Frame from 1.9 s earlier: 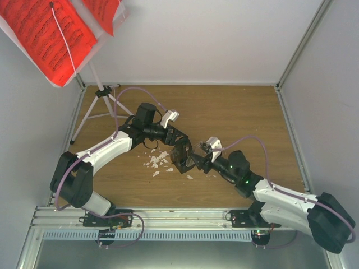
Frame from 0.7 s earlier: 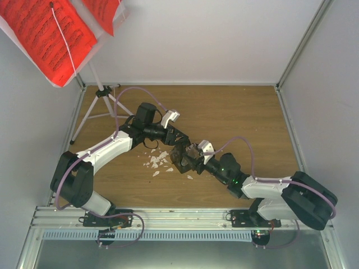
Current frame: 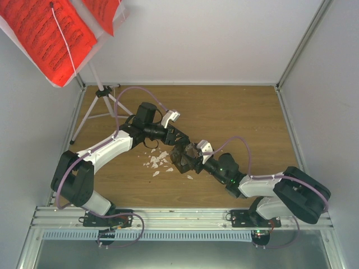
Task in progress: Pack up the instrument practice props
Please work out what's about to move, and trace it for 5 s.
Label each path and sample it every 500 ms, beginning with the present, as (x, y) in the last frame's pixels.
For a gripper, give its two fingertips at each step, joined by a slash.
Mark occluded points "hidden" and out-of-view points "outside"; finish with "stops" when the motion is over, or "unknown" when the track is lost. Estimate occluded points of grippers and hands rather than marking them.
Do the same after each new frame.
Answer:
robot's left gripper: (183, 135)/(188, 138) (183, 135)/(188, 138) (179, 131)/(186, 136) (169, 122)/(176, 126) (168, 122)/(176, 126) (167, 121)/(176, 126) (165, 122)/(176, 128) (171, 123)/(181, 133) (179, 132)/(191, 144) (183, 134)/(196, 146) (187, 135)/(196, 144)
robot's right gripper: (182, 153)/(191, 144) (181, 153)/(190, 144) (181, 153)/(190, 144) (181, 153)/(190, 143) (180, 158)/(193, 145) (181, 156)/(197, 142) (190, 152)/(208, 140) (203, 145)/(223, 139) (211, 143)/(230, 140) stops

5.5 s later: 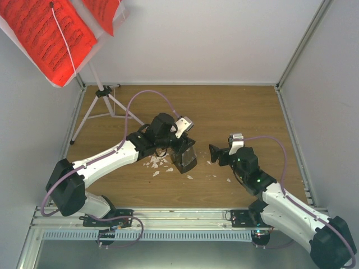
robot's left gripper: (187, 136)/(195, 143) (187, 136)/(194, 142) (184, 136)/(196, 148) (185, 137)/(194, 145) (186, 137)/(193, 145) (182, 130)/(195, 144) (177, 131)/(184, 137) (178, 133)/(183, 138) (178, 135)/(183, 139) stops
robot's right gripper: (210, 145)/(229, 142) (210, 145)/(229, 142) (210, 145)/(228, 142) (210, 146)/(229, 143) (210, 146)/(229, 143) (207, 145)/(225, 139) (192, 144)/(206, 134) (183, 151)/(196, 141) (183, 148)/(193, 141) (185, 148)/(193, 142) (188, 151)/(196, 144)

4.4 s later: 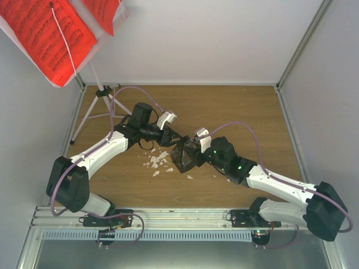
clear plastic metronome cover: (188, 152) (192, 154) (194, 157) (194, 157) (194, 157) (194, 157) (194, 157) stops
robot's left gripper: (178, 136)/(183, 140) (179, 137)/(183, 141) (182, 138)/(187, 144) (187, 143)/(191, 148) (188, 143)/(191, 147) (188, 143)/(191, 147) (188, 142)/(191, 146) (189, 141)/(192, 145) (189, 142)/(191, 145) (188, 140)/(191, 143) (187, 139)/(191, 143)
robot's right gripper: (184, 148)/(192, 142) (187, 149)/(195, 143) (189, 154)/(196, 147) (189, 154)/(196, 147) (191, 154)/(201, 144) (190, 152)/(199, 144) (190, 152)/(197, 145) (190, 151)/(197, 145) (189, 151)/(197, 145) (188, 149)/(195, 143) (187, 148)/(196, 142)

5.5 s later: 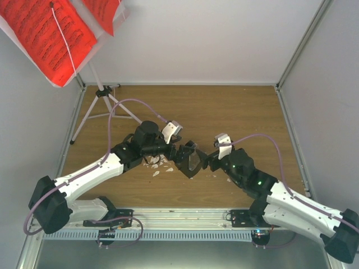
black metronome body: (189, 161) (189, 161) (189, 161) (189, 155) (188, 145) stops
clear plastic metronome cover: (195, 157) (195, 158) (196, 158) (196, 151) (195, 141) stops
robot's left gripper: (181, 138)/(194, 151) (186, 145)/(202, 158) (187, 146)/(197, 152) (186, 137)/(197, 143) (185, 128)/(200, 134) (179, 120)/(197, 130) (179, 129)/(193, 136) (171, 130)/(185, 137) (165, 129)/(179, 135) (160, 130)/(175, 135) (158, 132)/(172, 137)
robot's right gripper: (197, 150)/(216, 140) (216, 139)/(237, 137) (217, 142)/(236, 141) (212, 146)/(231, 143) (211, 148)/(229, 144) (209, 150)/(226, 145) (197, 163)/(214, 158) (193, 158)/(209, 154) (204, 149)/(221, 148) (191, 159)/(207, 152) (194, 155)/(211, 150)

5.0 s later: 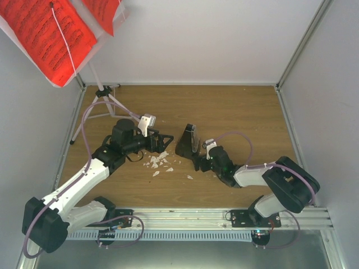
black metronome body: (187, 143) (189, 139) (189, 138) (189, 138) (189, 138) (189, 137) (189, 137) (188, 137) (188, 137) (188, 137) (204, 135)
clear plastic metronome cover: (195, 139) (197, 134) (197, 133) (197, 133) (197, 133) (197, 132) (197, 131) (197, 131) (197, 131) (197, 131) (213, 130)
robot's left gripper: (158, 132)/(173, 137) (156, 132)/(171, 137) (160, 116)/(175, 125) (160, 116)/(175, 126) (157, 117)/(172, 126) (156, 117)/(171, 125) (156, 116)/(170, 125) (155, 116)/(169, 124) (149, 112)/(165, 121) (142, 109)/(160, 117) (142, 109)/(159, 117)
robot's right gripper: (192, 157)/(209, 151) (203, 147)/(221, 144) (193, 154)/(209, 146) (189, 154)/(206, 148) (187, 153)/(204, 148) (188, 152)/(203, 147) (191, 151)/(201, 148) (190, 152)/(204, 148) (194, 143)/(213, 138) (181, 118)/(202, 113) (185, 125)/(200, 121)

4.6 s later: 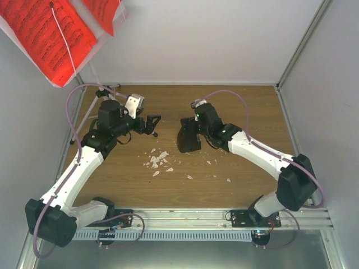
black metronome body: (188, 137) (206, 135) (223, 133) (242, 131) (265, 132) (269, 132) stops
clear plastic metronome cover: (197, 131) (215, 129) (233, 128) (251, 127) (275, 129) (279, 129) stops
robot's left gripper: (142, 109)/(160, 117) (142, 109)/(159, 117) (141, 110)/(159, 117) (142, 110)/(159, 118) (141, 110)/(158, 118) (139, 110)/(157, 118) (121, 117)/(141, 118) (112, 118)/(126, 112) (113, 114)/(123, 108) (117, 110)/(124, 106) (122, 107)/(126, 105)
robot's right gripper: (182, 121)/(201, 117) (186, 124)/(199, 120) (188, 124)/(198, 121) (245, 116)/(256, 117) (275, 116)/(286, 121) (274, 108)/(294, 118) (279, 89)/(305, 96) (247, 112)/(263, 113) (242, 117)/(255, 116) stops

